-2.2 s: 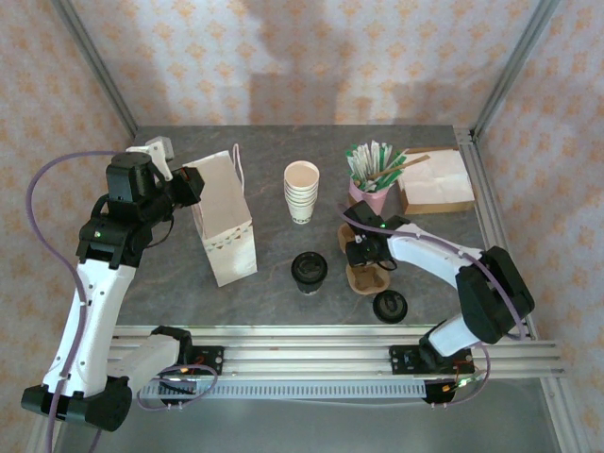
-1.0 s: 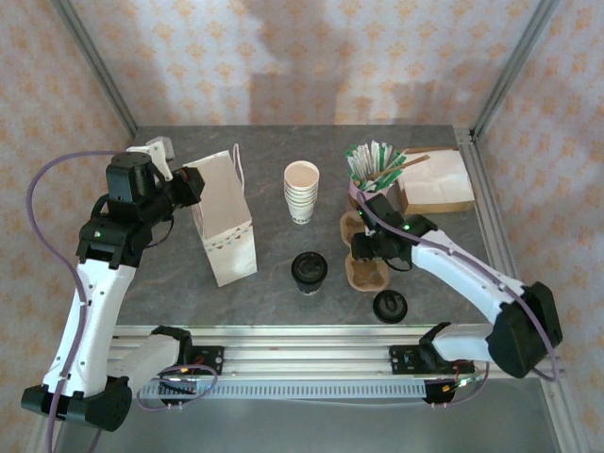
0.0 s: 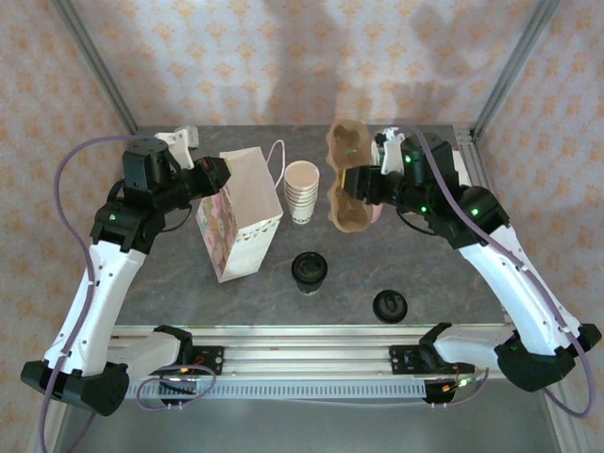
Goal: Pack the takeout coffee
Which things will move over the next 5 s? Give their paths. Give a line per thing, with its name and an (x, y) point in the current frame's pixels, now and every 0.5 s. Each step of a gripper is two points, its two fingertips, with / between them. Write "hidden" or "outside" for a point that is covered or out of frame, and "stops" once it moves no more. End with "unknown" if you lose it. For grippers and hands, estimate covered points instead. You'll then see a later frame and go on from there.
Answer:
brown cardboard cup carrier: (350, 176) (303, 160) (265, 151) (267, 171) (268, 186) (270, 195) (272, 200) (274, 203) (274, 204) (271, 203) (266, 202)
patterned paper bag: (239, 213) (245, 216) (250, 218) (251, 220) (251, 220) (252, 221) (253, 222) (254, 221) (254, 221) (251, 221) (246, 221)
robot's left gripper: (228, 165)/(229, 165) (235, 163)/(236, 163) (237, 163)/(238, 163) (237, 163)/(238, 163) (238, 166)/(238, 166) (241, 166)/(241, 166) (242, 167)/(242, 167) (251, 170)/(251, 170) (256, 169)/(256, 169) stops
robot's right gripper: (345, 176)/(357, 176) (278, 151)/(289, 149) (259, 150)/(270, 150) (262, 172)/(273, 171) (264, 182)/(274, 183) (263, 197)/(273, 197) (264, 202)/(274, 202) (262, 209)/(271, 209) (259, 213)/(268, 213) (257, 212)/(266, 211) (251, 203)/(260, 203)

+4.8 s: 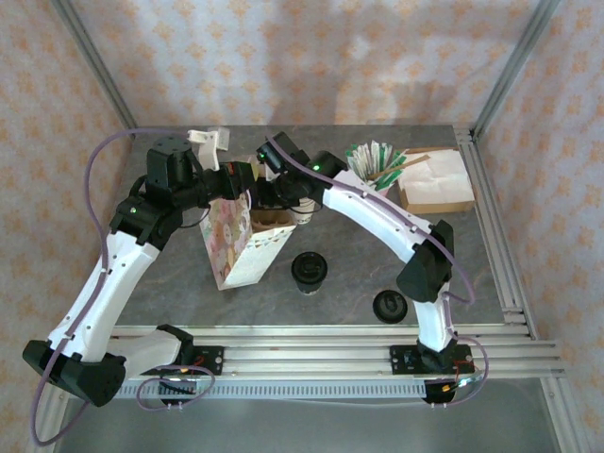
brown cardboard cup carrier: (267, 201) (265, 204) (262, 207) (260, 211) hidden hidden hidden hidden hidden hidden hidden
patterned paper bag: (247, 221) (244, 222) (240, 224) (237, 226) (238, 230) (242, 225) (247, 218) (257, 215) (252, 212) (252, 214) (255, 216)
robot's left gripper: (256, 169)/(256, 169) (257, 170)/(257, 170) (256, 174)/(256, 174) (258, 176)/(258, 176) (262, 178)/(262, 178) (265, 180)/(265, 180) (255, 159)/(255, 159) (254, 156)/(254, 156) (257, 164)/(257, 164) (264, 167)/(264, 167) (262, 166)/(262, 166)
robot's right gripper: (253, 203)/(262, 203) (251, 200)/(260, 200) (249, 216)/(257, 216) (244, 217)/(252, 217) (248, 222)/(253, 223) (248, 224)/(253, 224) (239, 243)/(245, 244) (241, 238)/(247, 239) stops

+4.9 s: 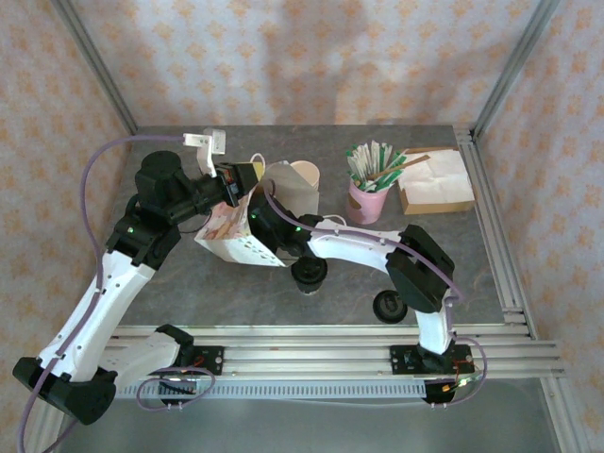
patterned paper bag: (257, 215) (249, 220) (245, 221) (244, 220) (247, 219) (248, 224) (247, 230) (246, 233) (250, 242) (249, 248) (244, 254)
robot's left gripper: (261, 165)/(261, 165) (279, 177)/(280, 177) (288, 182)/(288, 182) (287, 180)/(287, 180) (285, 178)/(285, 178) (265, 178)/(265, 178) (258, 190)/(258, 190) (260, 200)/(260, 200) (261, 210)/(261, 210) (253, 221)/(253, 221) (242, 223)/(242, 223)
robot's right gripper: (239, 237)/(243, 239) (230, 244)/(234, 245) (223, 240)/(227, 242) (215, 235)/(220, 239) (213, 233)/(227, 240) (219, 228)/(236, 235) (224, 229)/(242, 236) (237, 221)/(253, 227) (262, 224)/(271, 226) (273, 264)/(280, 263) (255, 273)/(262, 272)

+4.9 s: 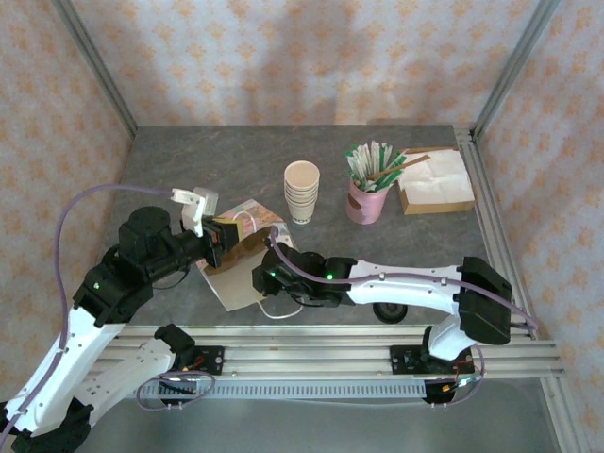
robot's left gripper: (242, 223)/(243, 223) (241, 226)/(242, 226) (232, 206)/(232, 206) (238, 177)/(238, 177) (239, 171)/(239, 171) (215, 206)/(215, 206) (196, 223)/(213, 209) (167, 228)/(196, 213) (150, 232)/(180, 215) (153, 219)/(183, 196) (143, 204)/(172, 179)
robot's right gripper: (256, 276)/(263, 275) (261, 257)/(275, 256) (285, 236)/(307, 240) (298, 215)/(320, 219) (308, 203)/(333, 208) (287, 216)/(305, 216) (242, 214)/(248, 212) (229, 217)/(230, 217) (236, 228)/(238, 227) (239, 238)/(245, 235) (243, 247)/(250, 244)

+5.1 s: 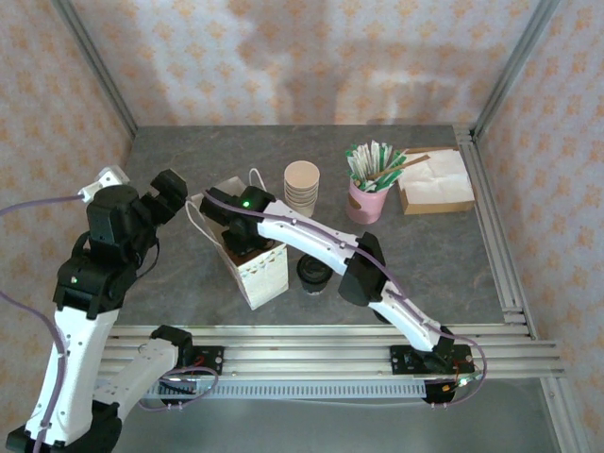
robot's left gripper: (143, 203)/(172, 177) (151, 199)/(172, 170) (168, 199)/(187, 177) (179, 202)/(195, 185) (179, 202)/(195, 186) (179, 203)/(195, 186) (178, 202)/(195, 186) (178, 205)/(195, 188) (176, 207)/(195, 189) stops
robot's right gripper: (244, 249)/(252, 245) (246, 253)/(255, 249) (246, 259)/(256, 255) (247, 267)/(256, 263) (247, 268)/(256, 264) (245, 262)/(261, 256) (235, 240)/(257, 234) (228, 205)/(254, 198) (298, 206)/(330, 194) (333, 283)/(360, 254) (308, 279)/(328, 252)

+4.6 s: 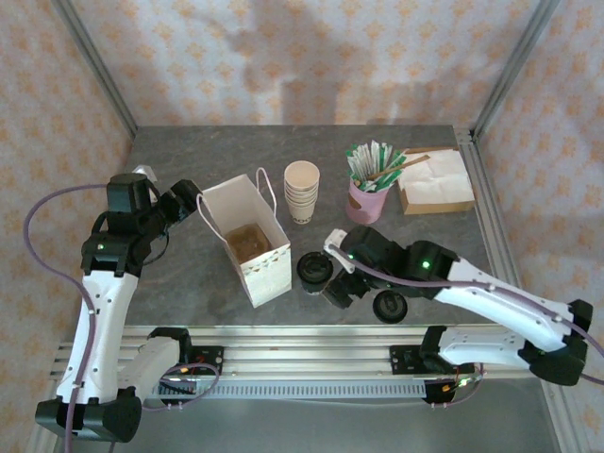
coffee cup with black lid: (314, 273) (314, 273) (314, 273) (314, 273) (315, 274) (315, 274) (321, 250) (328, 221) (324, 201) (273, 218) (253, 232)
robot's right gripper: (330, 286)/(354, 255) (305, 277)/(325, 250) (306, 277)/(325, 253) (306, 278)/(322, 257) (306, 277)/(323, 255) (307, 274)/(322, 257) (319, 268)/(336, 251) (333, 233)/(355, 221) (328, 201)/(351, 187) (254, 218)/(272, 199) (244, 233)/(260, 215)

